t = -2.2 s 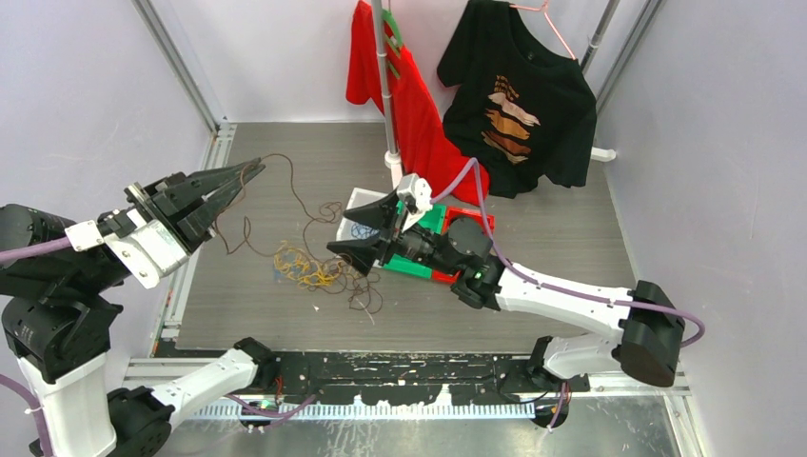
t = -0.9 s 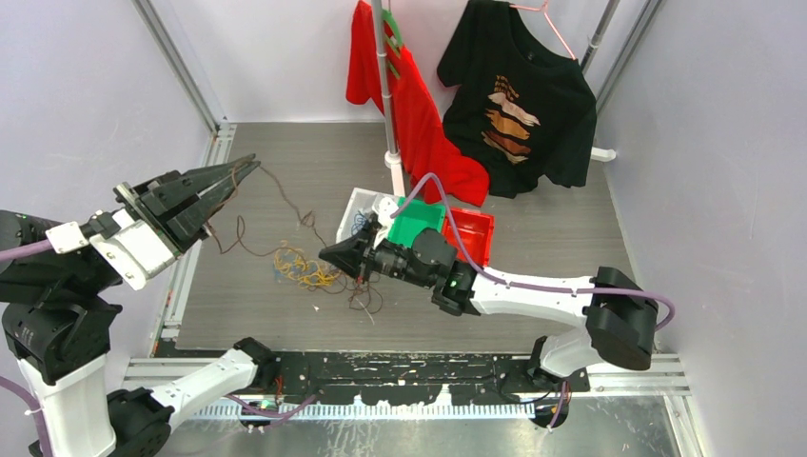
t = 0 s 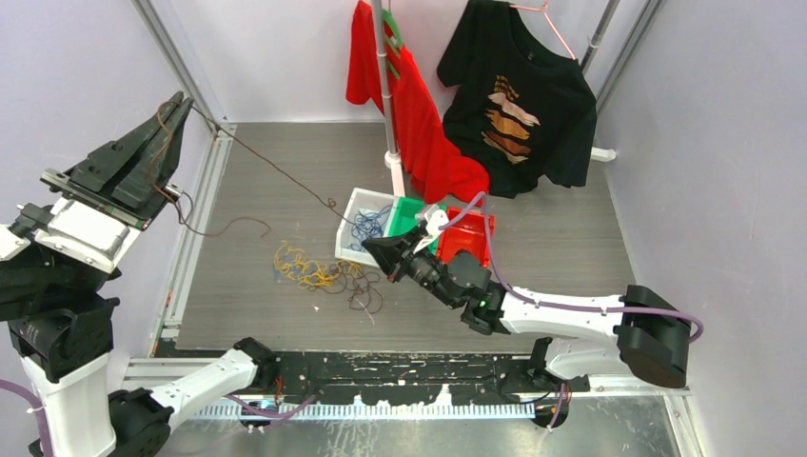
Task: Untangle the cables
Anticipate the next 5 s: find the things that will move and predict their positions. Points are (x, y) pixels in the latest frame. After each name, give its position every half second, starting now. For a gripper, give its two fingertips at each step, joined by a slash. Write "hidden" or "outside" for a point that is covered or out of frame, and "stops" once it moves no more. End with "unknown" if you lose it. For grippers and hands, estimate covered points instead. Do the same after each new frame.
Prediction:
long brown cable: (243, 186) (252, 181) (283, 188) (358, 177) (410, 180) (437, 178) (455, 192) (464, 220) (468, 232) (466, 238) (464, 242)
robot's left gripper: (191, 88)/(194, 90) (204, 92)/(207, 94) (239, 109)/(241, 111) (375, 139)/(376, 140) (438, 137)/(438, 138) (466, 114)/(466, 116) (479, 133)/(479, 134) (478, 157)/(479, 159) (470, 182)/(470, 184) (460, 205)/(460, 206) (447, 211)/(447, 212)
robot's right gripper: (366, 239)/(366, 239) (381, 233)/(381, 233) (388, 235)/(390, 234) (406, 219)/(430, 207) (478, 208)/(504, 210) (491, 208)/(516, 212) (505, 214)/(529, 219) (521, 221)/(541, 227) (521, 224)/(543, 231) (515, 211)/(530, 220) (482, 217)/(488, 222)

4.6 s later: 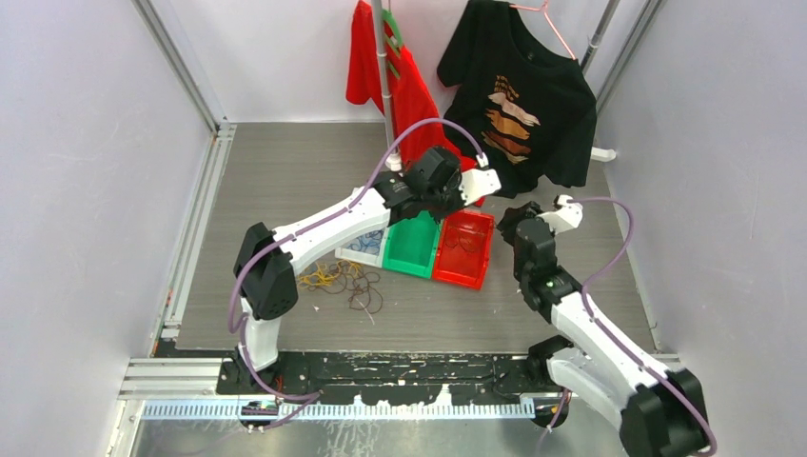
multicolored cable tangle: (345, 282) (345, 282) (345, 282) (345, 282) (345, 282) (345, 282) (345, 282) (345, 282) (346, 281) (342, 276) (331, 273)
robot's left gripper: (455, 205)/(455, 207) (446, 212)/(447, 213) (465, 206)/(466, 207) (463, 218)/(464, 219) (447, 222)/(460, 246) (380, 169)/(398, 199) (294, 242)/(303, 269) (310, 245)/(311, 267) (317, 261)/(317, 263) (301, 242)/(301, 243) (297, 248)/(297, 249)
robot's right gripper: (509, 210)/(520, 218) (475, 218)/(479, 222) (465, 216)/(478, 225) (486, 227)/(503, 238) (507, 230)/(517, 238) (463, 219)/(478, 225) (402, 239)/(419, 238) (412, 244)/(423, 243) (413, 243)/(421, 243) (365, 252)/(387, 242) (309, 258)/(328, 237)

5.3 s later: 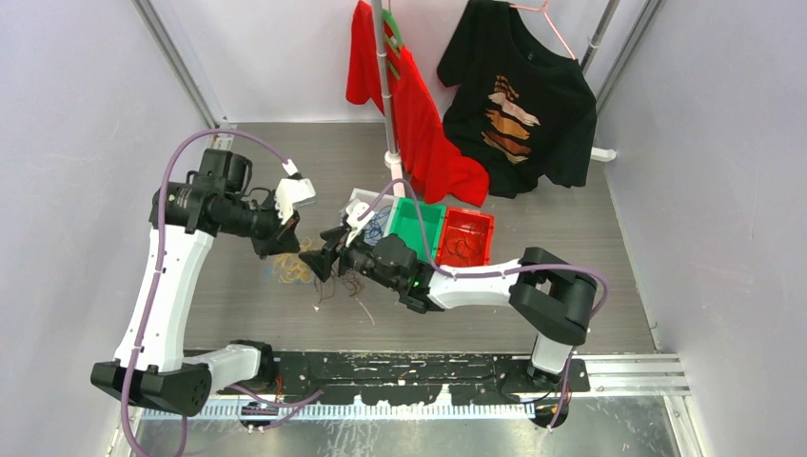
long yellow cable: (290, 260) (293, 245) (290, 216) (284, 210) (278, 204) (281, 207) (291, 219) (287, 215) (273, 198) (251, 168) (211, 118)
short yellow cable: (296, 268) (299, 251) (306, 236) (300, 233) (294, 230) (296, 232) (305, 243) (303, 242) (293, 236) (280, 225) (265, 200)
multicolored cable tangle: (325, 274) (317, 263) (315, 264) (314, 270) (313, 277) (315, 283) (318, 287) (317, 285) (315, 282) (311, 282) (303, 301)
robot's left gripper: (299, 248)/(300, 249) (300, 236)/(300, 237) (281, 185)/(282, 186) (222, 98)/(224, 99) (220, 101)/(222, 102) (258, 162)/(259, 163) (276, 187)/(277, 189) (276, 183)/(277, 185) (256, 150)/(258, 152) (213, 95)/(215, 96) outside
robot's right gripper: (300, 253)/(319, 234) (297, 243)/(316, 228) (306, 263)/(322, 251) (306, 287)/(316, 278) (305, 294)/(325, 276) (301, 256)/(322, 229) (279, 209)/(295, 184) (278, 221)/(289, 203) (286, 239)/(295, 229) (299, 258)/(302, 255) (317, 284)/(317, 284)

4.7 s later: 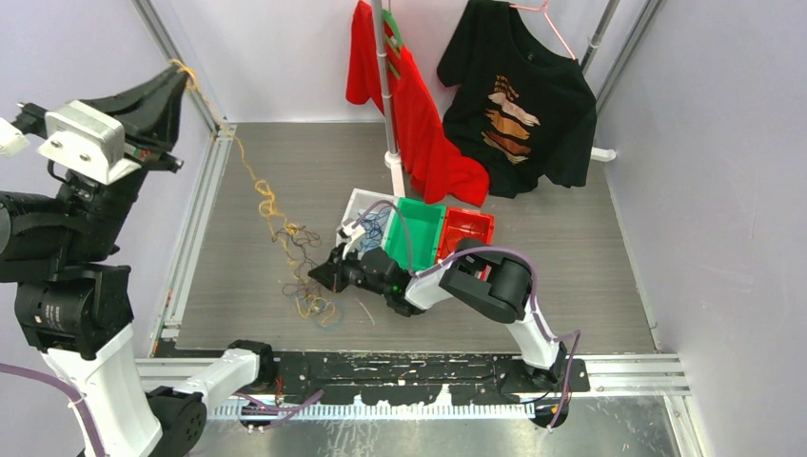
long yellow cable: (243, 157) (198, 102) (179, 80) (223, 145) (246, 162) (260, 169) (269, 170) (286, 169) (296, 163) (292, 164) (299, 185)
short yellow cable: (275, 221) (258, 189) (217, 144) (269, 209) (273, 216) (286, 221) (306, 220) (341, 210) (381, 196) (388, 198) (372, 215)
multicolored cable tangle: (309, 283) (302, 308) stops
robot's left gripper: (185, 62)/(187, 63) outside outside (188, 76)/(190, 78) (221, 105)/(223, 106) (221, 109)/(223, 110) (210, 103)/(212, 105) (197, 105)/(200, 106) (193, 119)/(196, 120) (174, 111)/(177, 111) (217, 132)/(219, 134)
robot's right gripper: (309, 272)/(310, 271) (323, 289)/(323, 289) (317, 287)/(336, 272) (308, 241)/(329, 213) (299, 250)/(314, 217) (279, 255)/(291, 228) (311, 247)/(311, 247) (366, 234)/(366, 234) (409, 210)/(409, 210) (429, 199)/(429, 199) (391, 216)/(391, 216)

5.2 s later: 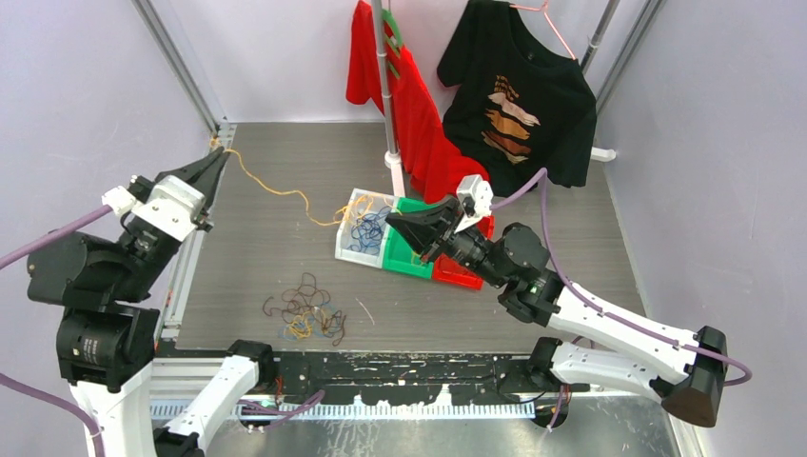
long yellow cable: (309, 197) (334, 202) (341, 211) (310, 248) (311, 261) (311, 270) (310, 268) (311, 250) (321, 205) (322, 174) (318, 174)
short yellow cable: (376, 217) (385, 228) (383, 239) (326, 263) (335, 266) (341, 271) (338, 278) (329, 281) (328, 260) (323, 239) (318, 244)
robot's left gripper: (228, 144)/(230, 145) (267, 191)/(275, 199) (285, 196)/(305, 227) (302, 183)/(314, 219) (321, 216)/(322, 246) (319, 230)/(320, 251) (320, 226)/(321, 234) (322, 214)/(323, 216) (318, 173)/(319, 174) (313, 152)/(315, 153) (313, 152)/(314, 153)
robot's right gripper: (388, 214)/(388, 214) (378, 206)/(378, 206) (359, 208)/(359, 208) (337, 227)/(337, 227) (325, 241)/(325, 241) (323, 248)/(323, 248) (313, 252)/(313, 252) (311, 247)/(319, 224) (392, 195)/(401, 171) (310, 200)/(317, 182) (289, 176)/(297, 165)

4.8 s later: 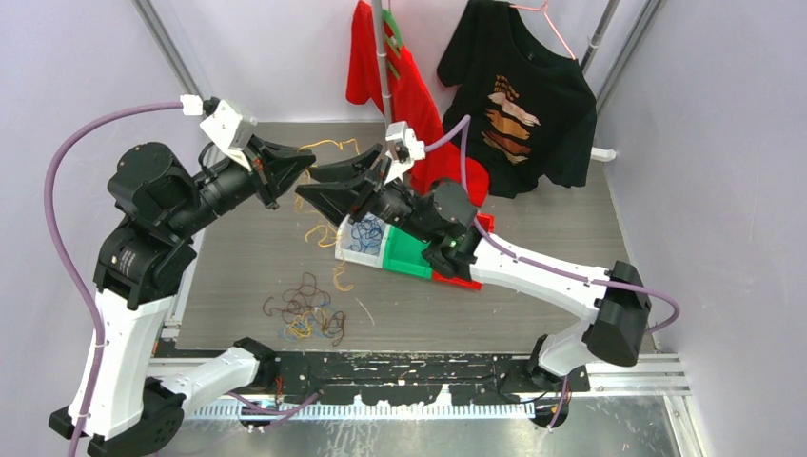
long yellow cable: (320, 175) (315, 171) (316, 144) (315, 117) (306, 100) (239, 75) (159, 53) (187, 50) (291, 135) (292, 149) (293, 153)
short yellow cable: (328, 251) (305, 233) (305, 232) (310, 226) (314, 201) (304, 211) (298, 239) (373, 228) (403, 240) (402, 250) (402, 262)
robot's left gripper: (313, 152)/(314, 153) (314, 150)/(315, 151) (311, 130)/(312, 131) (280, 80)/(281, 82) (256, 48)/(258, 50) (181, 0)/(184, 2) outside outside (273, 111)/(274, 112) (273, 123)/(275, 124) (273, 126)/(275, 128)
robot's right gripper: (298, 186)/(307, 170) (282, 176)/(285, 171) (269, 200)/(273, 195) (283, 223)/(286, 219) (298, 229)/(298, 229) (319, 249)/(319, 249) (332, 255)/(332, 255) (349, 236)/(349, 236) (386, 214)/(386, 214) (390, 230)/(390, 230) (397, 217)/(401, 218)

